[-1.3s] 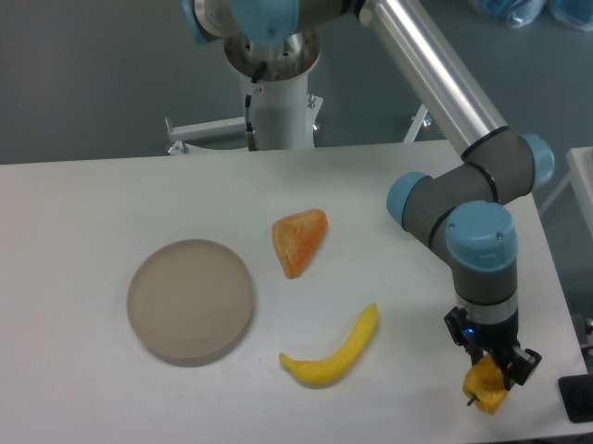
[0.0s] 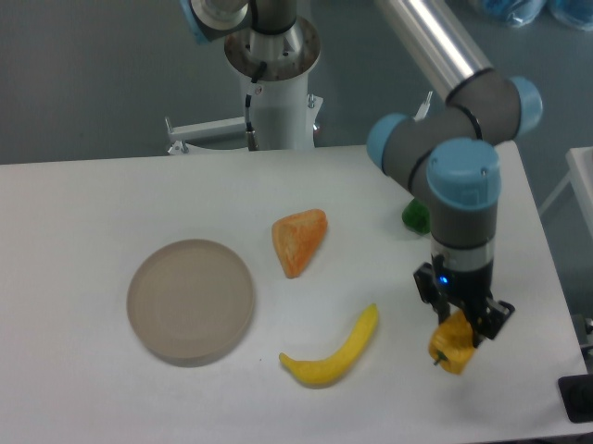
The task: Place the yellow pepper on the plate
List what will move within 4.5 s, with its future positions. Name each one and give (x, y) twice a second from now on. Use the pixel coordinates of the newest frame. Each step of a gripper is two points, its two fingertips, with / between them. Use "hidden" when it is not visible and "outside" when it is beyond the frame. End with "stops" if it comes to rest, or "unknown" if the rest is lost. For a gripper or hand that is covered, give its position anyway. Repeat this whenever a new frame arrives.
yellow pepper: (453, 342) (358, 296) (239, 302) (201, 300) (195, 298) stops
gripper: (471, 340)/(456, 331) (374, 287)/(360, 280) (251, 296)/(237, 291) (212, 295)/(198, 290) (207, 294)/(194, 290) (208, 291)/(196, 286) (220, 293)/(181, 278) (234, 293)/(186, 277) (328, 291)/(273, 282) (430, 273)/(375, 260)

